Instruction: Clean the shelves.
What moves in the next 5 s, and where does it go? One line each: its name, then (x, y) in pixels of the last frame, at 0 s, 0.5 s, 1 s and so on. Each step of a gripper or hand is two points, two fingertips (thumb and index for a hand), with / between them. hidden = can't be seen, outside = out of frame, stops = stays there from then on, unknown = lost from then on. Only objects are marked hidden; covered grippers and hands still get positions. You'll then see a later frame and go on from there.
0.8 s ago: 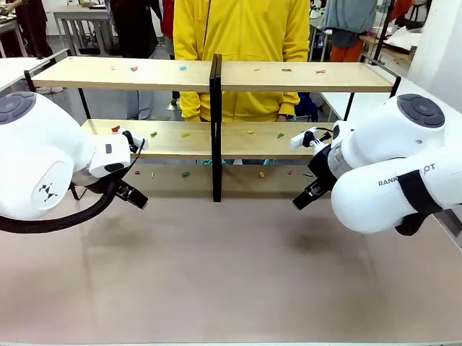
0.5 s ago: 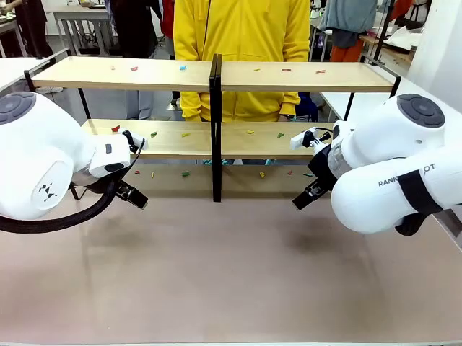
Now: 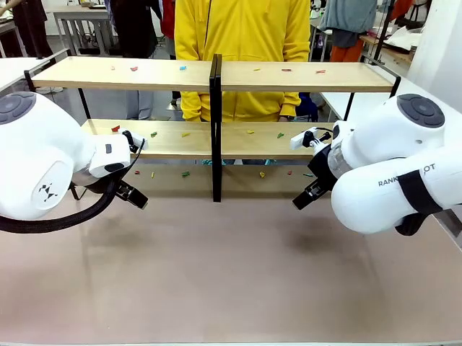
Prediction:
turquoise duster: (214, 160) (223, 159) (231, 159) (239, 158) (247, 158) (255, 157) (263, 156) (271, 156) stops
hand on the left: (202, 133)/(198, 141) outside outside outside outside outside outside outside outside outside (189, 5)/(201, 2)
robot's left gripper: (143, 206)/(119, 191) (144, 207)/(119, 191) (94, 152)/(72, 135) (30, 106)/(8, 87) (30, 106)/(8, 87) (20, 100)/outside outside outside outside (5, 42)/outside (7, 43)/outside
robot's right gripper: (321, 189)/(297, 206) (320, 189)/(297, 206) (361, 136)/(333, 155) outside/(421, 85) outside/(424, 56) outside/(424, 56) outside/(420, 59) (458, 39)/(413, 65) (449, 44)/(406, 69) (443, 48)/(402, 71) (453, 62)/(403, 67)

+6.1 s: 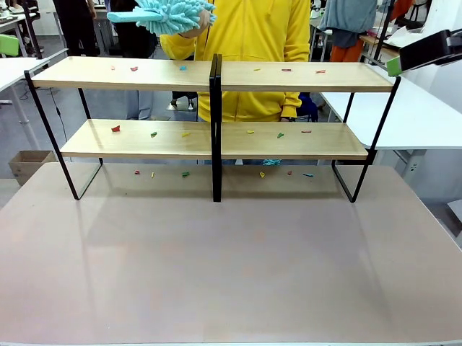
turquoise duster: (163, 16) (164, 14) (165, 13) (165, 12) (164, 12) (165, 14) (164, 11) (130, 3) hidden hidden hidden
turquoise duster: (271, 156) (271, 156) (271, 156) (271, 156) (271, 156) (272, 156) (276, 156) (250, 157) hidden hidden hidden
hand on the left: (192, 15)/(205, 11) (193, 13)/(206, 8) (193, 11)/(206, 7) (192, 10)/(205, 6) (192, 9)/(205, 5) (193, 10)/(205, 6) (200, 6)/(212, 2) (240, 97)/(239, 102) (229, 126)/(224, 134) (203, 134)/(198, 142) (202, 137)/(199, 146)
hand on the right: (277, 134)/(281, 143) (277, 134)/(281, 143) (277, 134)/(281, 143) (277, 134)/(281, 143) (277, 134)/(281, 143) (278, 134)/(281, 143) (283, 135)/(286, 144) (292, 134)/(295, 144) (293, 141)/(295, 151) (291, 150)/(293, 160) (294, 151)/(296, 161)
robot's left gripper: (13, 46)/outside (35, 36)/(31, 42) outside/(95, 12) outside/(118, 48) outside/(135, 36) (152, 1)/(147, 34) (153, 16)/(151, 26) (133, 13)/(132, 19) outside outside outside

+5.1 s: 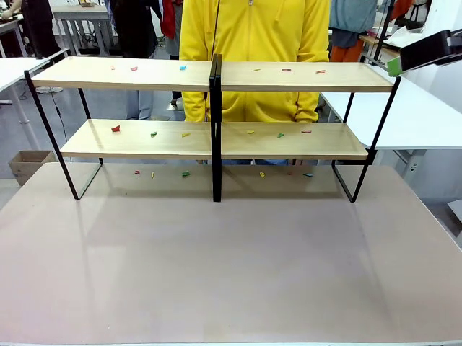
turquoise duster: hidden (2, 58) (18, 186) (40, 225) (43, 226) (37, 208) (30, 190) (33, 176) (71, 182) (87, 164) (125, 140)
turquoise duster: hidden hidden (196, 102) (199, 123) (200, 148) (176, 148) (153, 147) (130, 148) (110, 150) hidden hidden
small red paper scrap: (137, 172) (137, 172) (137, 172) (137, 172) (137, 172) (127, 172) (117, 172) (109, 172) hidden hidden hidden
hand on the left: (204, 137)/(201, 147) (209, 125)/(204, 134) (193, 63)/(188, 71) (197, 97)/(191, 102) (201, 115)/(195, 120) (183, 116)/(176, 121) (165, 117)/(156, 121) (148, 118)/(138, 122) (135, 120)/(123, 123) (154, 121)/(144, 126) (177, 122)/(169, 129)
hand on the right: (295, 151)/(297, 161) (295, 138)/(297, 147) (304, 138)/(306, 147) (292, 138)/(294, 147) (294, 138)/(296, 147) (292, 137)/(295, 147) stops
robot's left gripper: outside outside outside outside outside outside outside outside outside (24, 206)/(23, 208) (111, 165)/(108, 167)

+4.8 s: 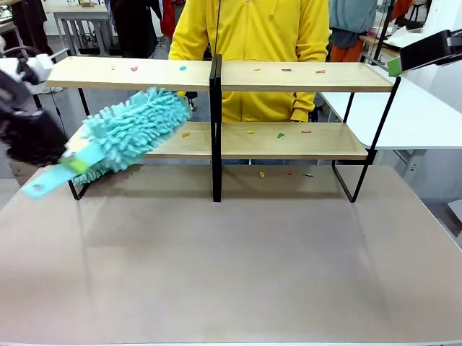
turquoise duster: (113, 141) (143, 138) (164, 143) (149, 142) (124, 139) (96, 136) (68, 132) (69, 132) (63, 162) (40, 185) hidden
turquoise duster: hidden hidden hidden hidden hidden (208, 140) (224, 56) (238, 45) (276, 48) (319, 50) (337, 54)
yellow paper scrap: (186, 134) (186, 134) hidden hidden hidden hidden (84, 184) (84, 184) (84, 184) hidden hidden
hand on the left: (170, 119)/(162, 126) (186, 126)/(179, 133) (194, 131)/(189, 140) (194, 141)/(191, 151) (193, 147)/(192, 158) (200, 120)/(197, 129) (224, 41)/(218, 46) (246, 16)/(241, 22) (275, 20)/(269, 31) (305, 27)/(302, 38) (319, 29)/(316, 40)
hand on the right: (290, 136)/(292, 146) (288, 138)/(291, 147) (283, 142)/(286, 152) (284, 147)/(286, 158) (286, 151)/(288, 161) (288, 147)/(290, 157) (296, 141)/(298, 150) (300, 138)/(302, 148) (302, 138)/(304, 148) stops
robot's left gripper: (78, 173)/(75, 175) (131, 165)/(127, 167) (154, 171)/(150, 173) (143, 164)/(138, 166) (122, 166)/(118, 168) (92, 163)/(87, 165) (55, 164)/(49, 166) (64, 158)/(58, 160) (41, 189)/(35, 190) outside outside

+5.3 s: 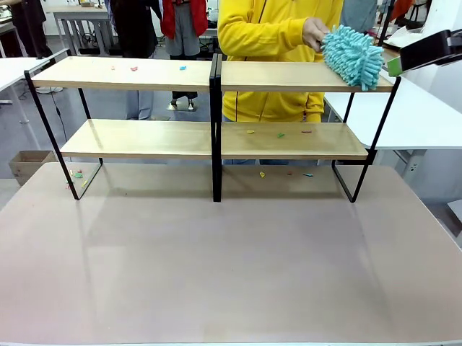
turquoise duster: hidden hidden hidden hidden hidden hidden (172, 187) (237, 157) (242, 151) (250, 147) (250, 149)
turquoise duster: (347, 55) (331, 75) (314, 95) (297, 115) hidden hidden hidden (189, 87) (189, 19) hidden hidden
hand on the left: (327, 31)/(324, 42) (309, 54)/(306, 64) (292, 78)/(289, 86) (274, 101)/(271, 108) (242, 116)/(238, 124) (209, 131)/(205, 140) (188, 123)/(184, 132) (180, 67)/(175, 76) (169, 3)/(165, 12) outside outside
hand on the right: (304, 138)/(306, 147) (304, 135)/(306, 144) (304, 131)/(307, 140) (305, 128)/(307, 137) (298, 137)/(300, 147) (291, 147)/(294, 156) (286, 146)/(288, 156) (282, 135)/(284, 144) (284, 137)/(286, 146) stops
robot's left gripper: outside outside outside outside outside outside (151, 213)/(147, 216) (221, 187)/(216, 190) (227, 180)/(222, 183) (247, 193)/(241, 195) (257, 183)/(251, 185)

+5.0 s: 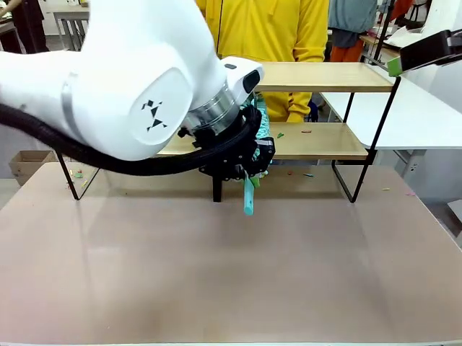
turquoise duster: (250, 149) (251, 141) (265, 142) (281, 140) (308, 143) (335, 149) (363, 151) (372, 146) (350, 138) (309, 140) (231, 142)
turquoise duster: hidden hidden (108, 42) (92, 42) hidden hidden hidden (199, 112) hidden hidden hidden
magenta paper scrap: (306, 131) (306, 131) (306, 131) (306, 131) hidden hidden hidden (372, 185) stops
hand on the left: outside outside (140, 15)/(129, 13) (131, 12)/(120, 14) (125, 9)/(114, 14) outside outside outside (198, 151)/(195, 162) stops
hand on the right: (287, 137)/(289, 146) (289, 137)/(291, 146) (289, 137)/(292, 146) outside outside outside outside outside (283, 153)/(285, 163) (285, 152)/(287, 162) outside
robot's left gripper: (257, 183)/(251, 185) (254, 167)/(248, 168) (269, 176)/(264, 177) (286, 176)/(281, 177) (319, 180)/(313, 181) (347, 187)/(341, 188) (392, 208)/(385, 208) (395, 185)/(388, 186) (345, 166)/(338, 166) (300, 170)/(293, 170) (172, 160)/(167, 159)

